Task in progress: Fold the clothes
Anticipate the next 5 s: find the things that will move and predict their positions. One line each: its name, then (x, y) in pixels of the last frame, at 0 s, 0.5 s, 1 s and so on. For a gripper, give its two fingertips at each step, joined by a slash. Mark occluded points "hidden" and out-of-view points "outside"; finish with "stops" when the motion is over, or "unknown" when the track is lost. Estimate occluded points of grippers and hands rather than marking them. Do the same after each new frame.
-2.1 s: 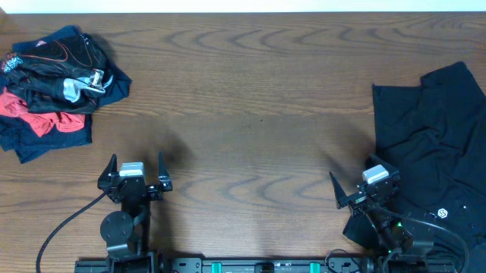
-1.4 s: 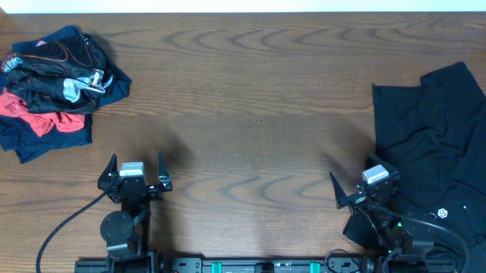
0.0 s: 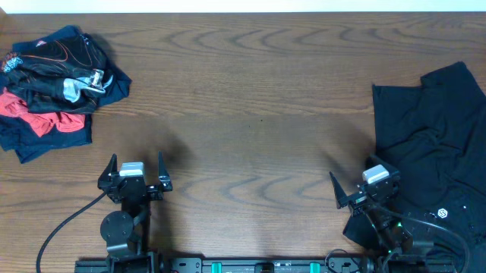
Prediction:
robot's left gripper: (119, 155)/(161, 153) (119, 155)/(161, 153) (126, 152)/(167, 152) (133, 152)/(173, 155) (151, 144)/(185, 142) (168, 142)/(196, 136) (165, 141)/(197, 136) (164, 138)/(197, 134) (167, 136)/(200, 134) (209, 139)/(239, 144) (225, 123)/(257, 130)
robot's right gripper: (331, 172)/(369, 155) (334, 166)/(364, 161) (319, 179)/(347, 165) (333, 159)/(368, 150) (335, 135)/(371, 132) (339, 139)/(375, 136) (357, 122)/(399, 121) (360, 126)/(403, 126) (373, 136)/(417, 143) (359, 131)/(397, 138) (357, 134)/(395, 141)

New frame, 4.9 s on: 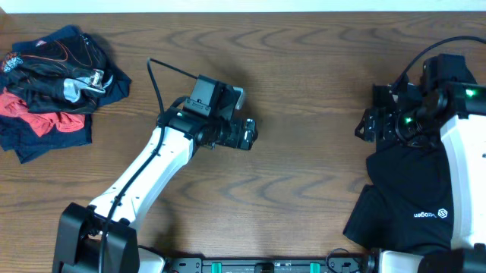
black polo shirt: (431, 167) (431, 167) (431, 167) (431, 167) (431, 167) (431, 167) (431, 167) (431, 167) (429, 166) (422, 162) (405, 156)
robot's left gripper: (226, 126)/(257, 134) (219, 121)/(252, 127) (209, 121)/(242, 124) (149, 120)/(181, 111) (154, 120)/(185, 112) (160, 119)/(190, 112) (165, 119)/(196, 113) (165, 119)/(196, 113) (167, 115)/(197, 110) stops
robot's right gripper: (357, 131)/(395, 138) (353, 148)/(390, 156) (343, 162)/(377, 173) (341, 144)/(372, 155) (368, 115)/(396, 125) (360, 118)/(383, 125) (362, 105)/(392, 112) (369, 111)/(397, 117) (370, 109)/(393, 114) (340, 108)/(355, 109) (299, 117)/(316, 114)

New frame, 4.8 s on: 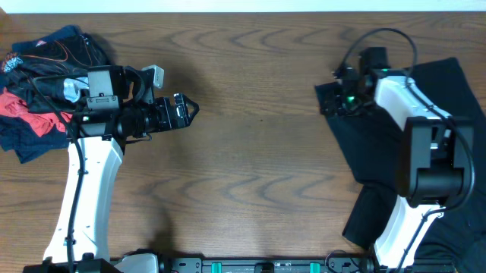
black polo shirt: (415, 158) (390, 153) (380, 152) stops
robot's left gripper: (168, 112)/(198, 108) (168, 113)/(198, 108) (168, 112)/(198, 108) (183, 122)/(209, 119) (233, 134)/(258, 138) (241, 130)/(259, 130) (232, 114)/(254, 114) (238, 117)/(259, 119) (248, 117)/(270, 120) (259, 113)/(269, 114) (262, 115)/(263, 115)
robot's right gripper: (319, 111)/(335, 111) (267, 131)/(285, 125) (276, 117)/(305, 111) (300, 77)/(334, 73) (321, 73)/(361, 67) (346, 84)/(397, 74) (333, 108)/(383, 93) (333, 114)/(384, 98) (324, 120)/(374, 101) stops

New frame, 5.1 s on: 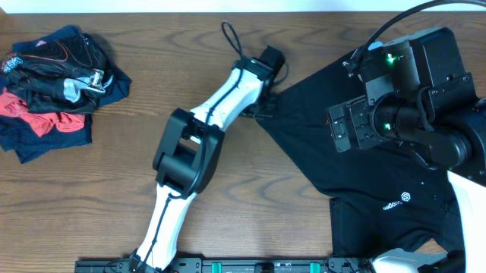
black polo shirt: (380, 152) (343, 143) (307, 134) (292, 130) (292, 130) (292, 130) (295, 123) (296, 119) (298, 119) (308, 106) (315, 102)
robot's left gripper: (257, 114)/(257, 114) (201, 104)/(202, 104) (162, 107)/(162, 106) (149, 113)/(170, 104) (149, 114)/(170, 105) (153, 114)/(173, 105) (155, 118)/(175, 109) (162, 122)/(181, 112) (164, 123)/(184, 114) (164, 126)/(184, 118) (168, 126)/(187, 117)
robot's right gripper: (324, 120)/(374, 101) (324, 120)/(374, 101) (316, 115)/(363, 99) (299, 163)/(332, 157) (309, 209)/(314, 209) (309, 211)/(309, 211) (342, 161)/(342, 161) (347, 121)/(351, 122) (331, 147)/(331, 147) (340, 114)/(340, 114) (338, 99)/(362, 100)

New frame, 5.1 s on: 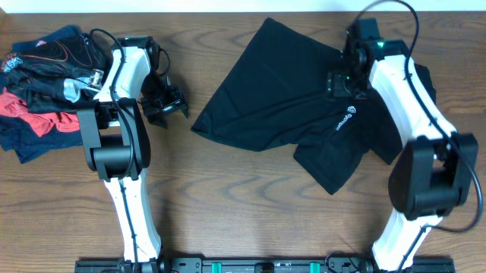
robot's left gripper: (168, 126)/(187, 117) (187, 117)/(207, 112) (191, 120)/(210, 115) (191, 119)/(210, 114) (191, 119)/(210, 114) (191, 119)/(210, 115) (188, 128)/(212, 122) (190, 136)/(214, 130) (203, 127)/(221, 123) (219, 128)/(220, 128) (211, 124)/(212, 124)
robot's right gripper: (330, 94)/(359, 95) (317, 116)/(359, 116) (301, 175)/(339, 176) (304, 201)/(340, 207) (322, 187)/(349, 197) (327, 174)/(335, 178) (329, 174)/(329, 174) (329, 175)/(329, 175) (330, 178)/(330, 178) (331, 180)/(331, 180) (337, 179)/(337, 179)

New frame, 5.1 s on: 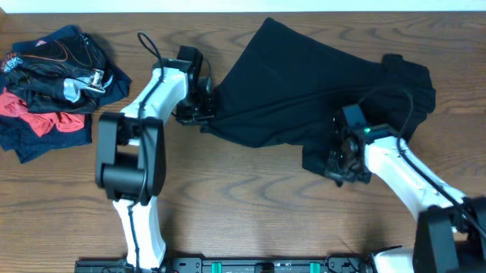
black polo shirt: (317, 99) (305, 98) (319, 99) (318, 113) (303, 124) (307, 125) (308, 128) (292, 151) (276, 151) (273, 113) (276, 93)
robot's left gripper: (207, 122)/(208, 122) (188, 86)/(189, 86) (173, 77)/(174, 77) (143, 60)/(144, 60) (109, 63)/(111, 63) (110, 60)/(111, 60) (113, 60)/(114, 60) (90, 126)/(92, 126) (120, 86)/(121, 86) (159, 39)/(160, 38) (168, 43)/(168, 43)
robot's right gripper: (340, 173)/(340, 173) (368, 132)/(368, 132) (439, 98)/(439, 98) outside outside outside outside outside (465, 89)/(465, 89) (403, 38)/(403, 38) (382, 40)/(382, 40)

